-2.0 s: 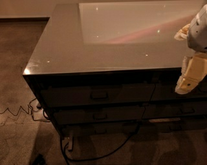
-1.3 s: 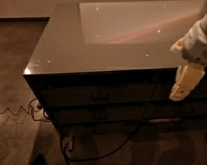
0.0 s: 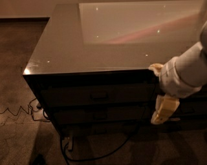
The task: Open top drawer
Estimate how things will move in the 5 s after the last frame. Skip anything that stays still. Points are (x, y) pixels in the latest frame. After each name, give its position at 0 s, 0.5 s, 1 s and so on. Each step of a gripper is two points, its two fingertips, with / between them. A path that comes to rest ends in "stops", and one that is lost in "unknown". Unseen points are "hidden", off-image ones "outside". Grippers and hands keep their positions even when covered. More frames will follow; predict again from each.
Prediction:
robot gripper with yellow fingers: (149, 68)/(153, 122) (137, 71)/(145, 126) (125, 75)/(138, 129) (119, 77)/(134, 127) (108, 79)/(125, 125) (107, 81)/(124, 124) (107, 81)/(125, 123) (111, 83)/(125, 121) (117, 83)/(127, 118) (116, 84)/(125, 119) (115, 85)/(124, 119)

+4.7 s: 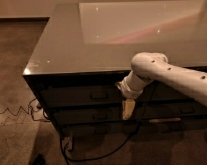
dark gray drawer with metal handle: (98, 95) (98, 95) (98, 95) (98, 95) (98, 95) (98, 95) (98, 96) (98, 97) (98, 97) (98, 97) (98, 101)
green chip bag: hidden hidden hidden hidden hidden hidden hidden (99, 76) (99, 76) (99, 76) (99, 81)
robot gripper with yellow fingers: (115, 84)/(125, 119) (115, 85)/(123, 119) (114, 85)/(122, 119) (121, 83)/(127, 117) (121, 84)/(125, 116) (119, 86)/(123, 114) (118, 89)/(121, 110) (118, 92)/(120, 107) (118, 92)/(120, 107) (117, 90)/(122, 113) (118, 92)/(126, 124)

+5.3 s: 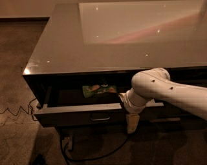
dark gray drawer with metal handle: (98, 104) (98, 105) (98, 105) (98, 106) (98, 107) (99, 114) (100, 117) (100, 116) (99, 115) (99, 114) (99, 113)
green chip bag: (99, 86) (99, 86) (99, 87) (99, 87) (100, 89) (100, 97) (101, 102) (101, 101) (100, 100) (100, 98) (100, 97)
robot gripper with yellow fingers: (119, 94)/(130, 133) (118, 95)/(130, 134) (119, 97)/(131, 137) (123, 102)/(134, 140) (125, 106)/(132, 134) (129, 117)/(134, 137) (130, 123)/(136, 140) (130, 121)/(135, 138) (130, 120)/(134, 137) (132, 114)/(141, 147) (134, 107)/(144, 147)

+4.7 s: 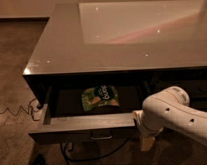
dark gray drawer with metal handle: (99, 113) (99, 113) (99, 113) (99, 113) (99, 113) (99, 113) (99, 113) (99, 113) (99, 114) (99, 116) (100, 119)
green chip bag: (100, 97) (100, 97) (100, 97) (100, 97) (100, 97) (100, 97) (100, 97) (100, 97) (100, 98) (100, 101) (101, 104)
robot gripper with yellow fingers: (133, 112)/(143, 150) (134, 104)/(145, 145) (134, 96)/(147, 141) (135, 88)/(148, 135) (134, 84)/(147, 131) (134, 89)/(144, 127) (133, 97)/(138, 118) (131, 105)/(132, 110) (129, 112)/(130, 115) (129, 117)/(130, 121) (131, 120)/(133, 123)

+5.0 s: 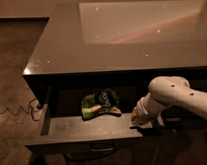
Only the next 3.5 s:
dark gray drawer with metal handle: (100, 119) (100, 120) (100, 121) (100, 125) (100, 126) (100, 126) (100, 129) (101, 132)
green chip bag: (101, 104) (101, 105) (101, 107) (101, 111) (102, 112) (102, 112) (102, 116) (102, 120)
robot gripper with yellow fingers: (131, 120)/(133, 123) (133, 124)/(134, 127) (135, 128)/(136, 131) (136, 131)/(137, 134) (136, 130)/(137, 134) (135, 128)/(136, 134) (134, 118)/(140, 143) (134, 111)/(144, 150)

